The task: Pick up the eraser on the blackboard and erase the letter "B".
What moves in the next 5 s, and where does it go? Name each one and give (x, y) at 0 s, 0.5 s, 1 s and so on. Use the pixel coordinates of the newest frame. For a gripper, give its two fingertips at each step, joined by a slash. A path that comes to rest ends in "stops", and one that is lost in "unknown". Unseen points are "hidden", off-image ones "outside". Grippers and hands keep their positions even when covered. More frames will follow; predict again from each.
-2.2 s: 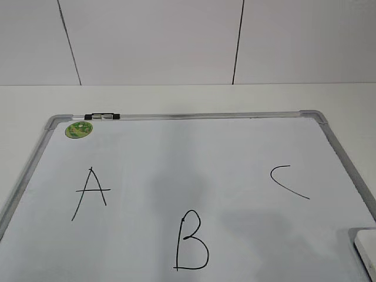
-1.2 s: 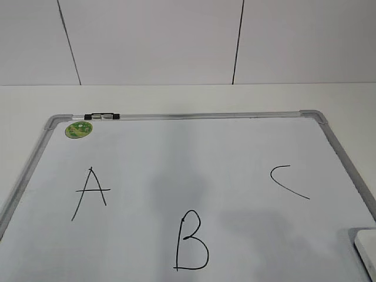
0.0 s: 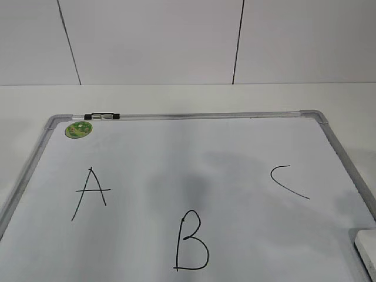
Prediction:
robot's left gripper: outside outside (10, 155)/(25, 156) (18, 166)/(31, 167) (19, 169)/(32, 170) (20, 172)/(33, 174) (26, 173)/(29, 173) stops

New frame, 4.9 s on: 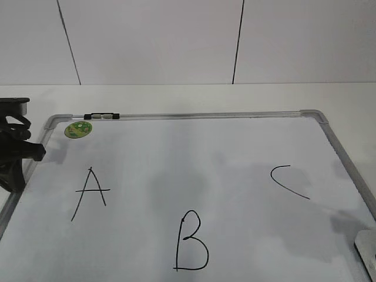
white board eraser: (372, 259) (372, 259) (372, 259) (374, 259) (374, 246) (363, 223) (297, 226) (253, 219) (213, 241) (174, 268) (190, 241)
robot's right gripper: outside (371, 275)/outside outside outside (372, 267)/outside (351, 229)/outside (268, 228)/(304, 220) (224, 220)/(255, 208) (200, 240)/(231, 222) outside/(170, 268) (172, 242)/(204, 224)

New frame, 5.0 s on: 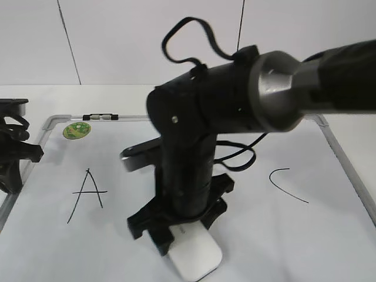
white board eraser: (187, 244) (228, 203) (180, 248) (171, 247) (200, 212) (193, 187) (231, 155) (288, 131) (336, 146) (337, 147) (344, 152)
robot's right gripper: (166, 249)/(199, 230) (211, 203)/(241, 192) (156, 258)/(188, 234) (141, 262)/(173, 236) (180, 212)/(209, 198) (171, 186)/(202, 175) (208, 154)/(240, 148) (267, 129)/(301, 128) (315, 146)/(349, 146) (318, 148)/(349, 146) (323, 153)/(354, 152)

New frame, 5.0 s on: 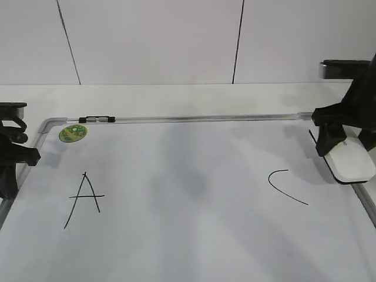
white board eraser: (344, 152) (339, 158) (336, 166) (337, 166) (337, 166) (336, 168) (333, 170) stops
robot's left gripper: (21, 180)/(23, 180) (21, 180)/(23, 180) (21, 180)/(23, 180) (21, 180)/(23, 180) (21, 180)/(23, 180) (21, 180)/(23, 180) (21, 180)/(23, 180) (20, 180)/(24, 180) (11, 175)/(27, 176) outside outside
robot's right gripper: (323, 153)/(354, 152) (319, 159)/(350, 158) (317, 166)/(347, 166) (318, 167)/(348, 166) (318, 167)/(349, 166) (316, 167)/(352, 167) (319, 153)/(356, 153) (320, 134)/(357, 136) (346, 78)/outside outside outside

